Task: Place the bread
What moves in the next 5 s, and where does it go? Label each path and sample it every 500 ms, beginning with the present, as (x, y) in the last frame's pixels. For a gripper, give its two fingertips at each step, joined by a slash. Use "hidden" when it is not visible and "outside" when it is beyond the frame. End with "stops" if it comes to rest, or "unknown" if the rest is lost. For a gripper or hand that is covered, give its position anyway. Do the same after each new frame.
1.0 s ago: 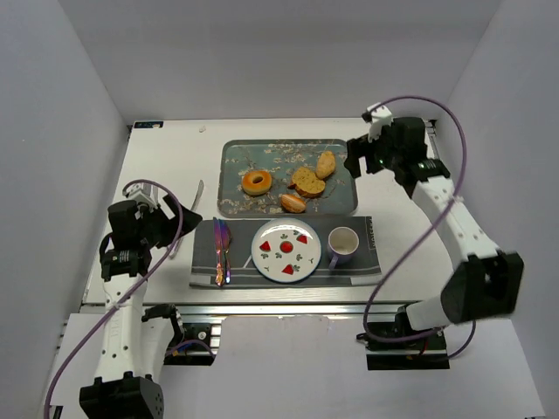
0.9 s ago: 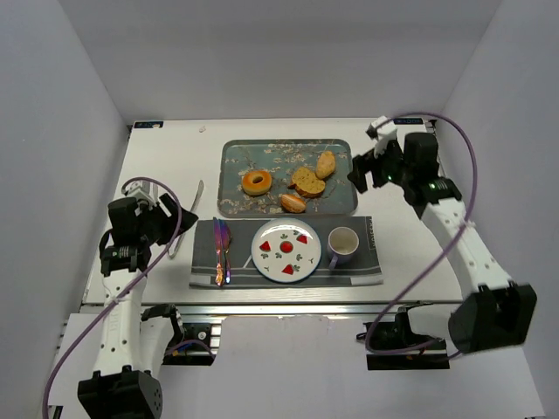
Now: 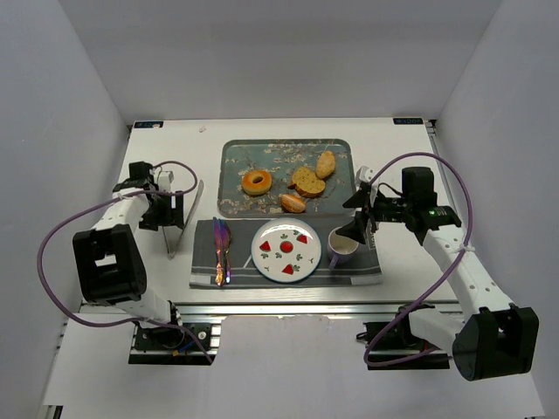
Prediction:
metal tongs: (177, 216) (177, 216) (175, 214) (197, 208) (219, 203) (224, 195) (226, 194) (229, 193) (243, 246) (250, 258) (227, 232)
orange bagel: (256, 182) (256, 182) (256, 182) (256, 182) (256, 182) (258, 181) (261, 175) (263, 169) (283, 226) (287, 245) (287, 245)
robot's left gripper: (159, 229)/(183, 227) (162, 237)/(185, 237) (164, 229)/(182, 228) (182, 213)/(186, 213) (214, 212)/(223, 210) (217, 208)/(227, 204) (226, 210)/(230, 208) (227, 207)/(230, 206) (238, 264)/(240, 263) (235, 275)/(247, 272) (229, 245)/(237, 243)
robot's right gripper: (335, 231)/(342, 205) (334, 230)/(342, 206) (335, 229)/(343, 206) (337, 231)/(346, 207) (339, 231)/(347, 205) (340, 232)/(349, 206) (340, 232)/(349, 206) (341, 232)/(350, 206) stops

